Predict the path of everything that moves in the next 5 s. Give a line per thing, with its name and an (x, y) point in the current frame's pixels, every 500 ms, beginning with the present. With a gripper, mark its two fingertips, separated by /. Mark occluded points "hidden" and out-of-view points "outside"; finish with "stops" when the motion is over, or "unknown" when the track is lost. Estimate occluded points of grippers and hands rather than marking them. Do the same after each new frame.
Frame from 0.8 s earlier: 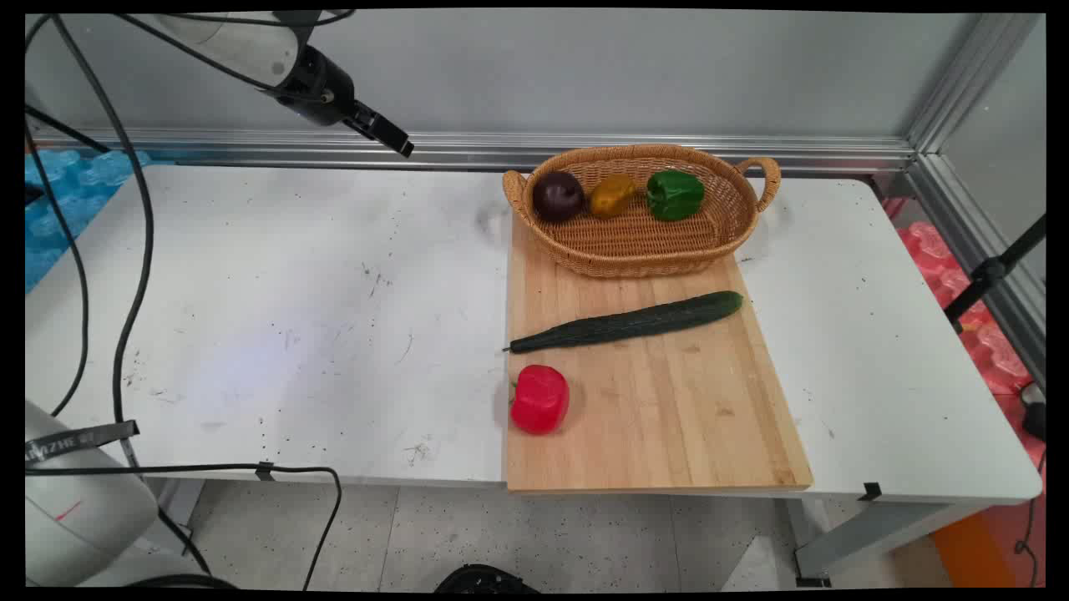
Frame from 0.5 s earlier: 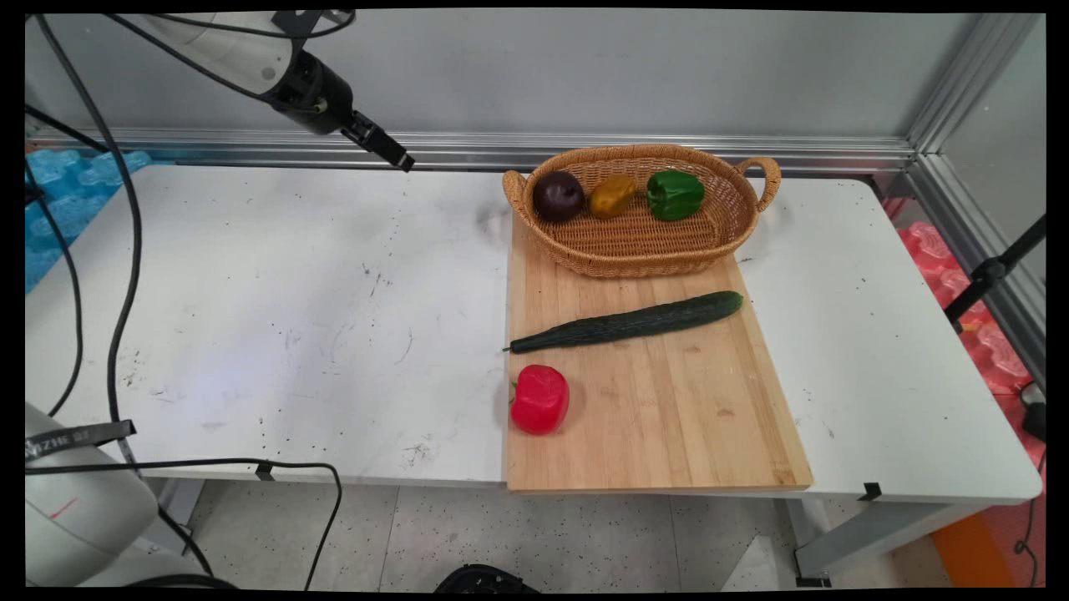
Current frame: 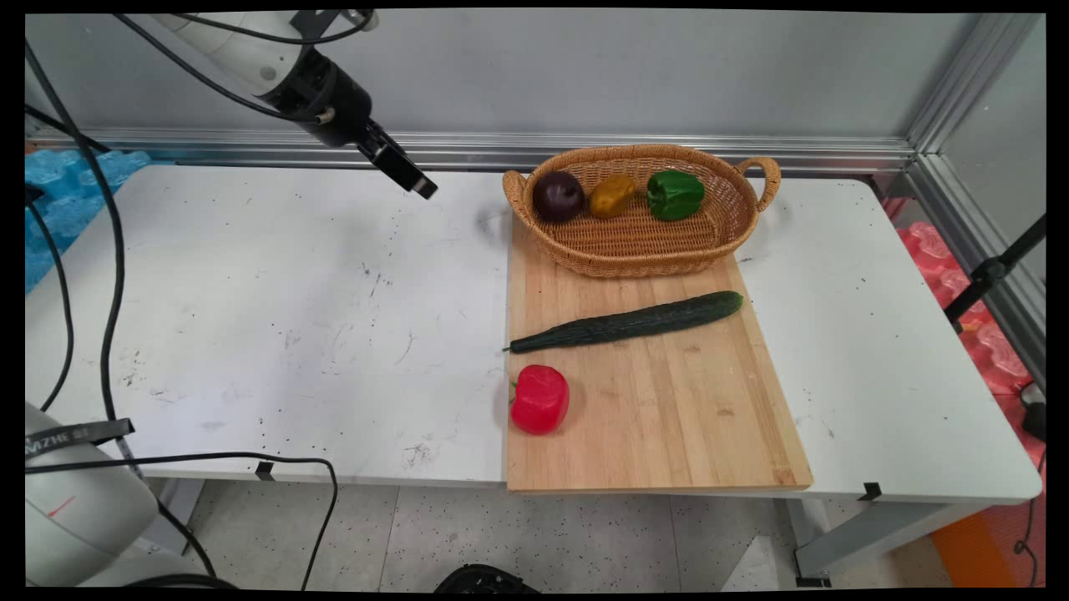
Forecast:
green cucumber: (631, 322) (631, 322) (631, 322) (631, 322) (631, 322) (631, 322) (637, 314) (646, 295) (650, 242) (679, 197) (690, 196)
black robot gripper: (428, 195)/(434, 185) (482, 234)/(491, 223) (561, 279)/(566, 265) (617, 312)/(616, 292) (642, 340)/(634, 309) (643, 351)/(633, 316) (643, 336)/(635, 307) (645, 308)/(638, 287) (648, 254)/(641, 234) (670, 212)/(664, 192) (677, 211)/(671, 191)

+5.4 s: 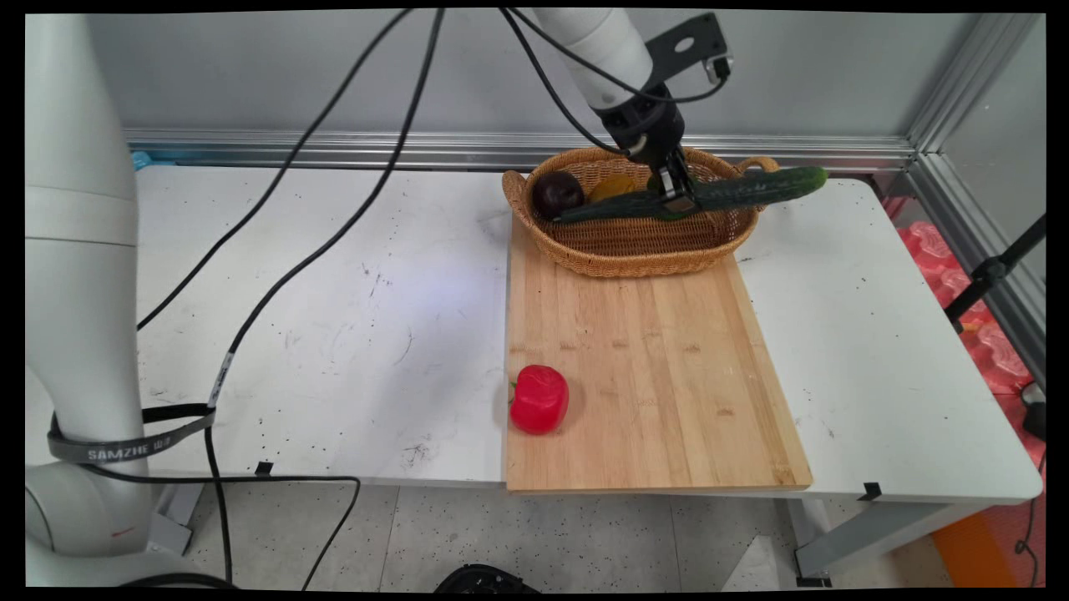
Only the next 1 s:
green cucumber: (698, 195) (708, 213) (702, 223)
black robot gripper: (683, 210)/(676, 190) (688, 226)/(682, 206) (678, 238)/(679, 217)

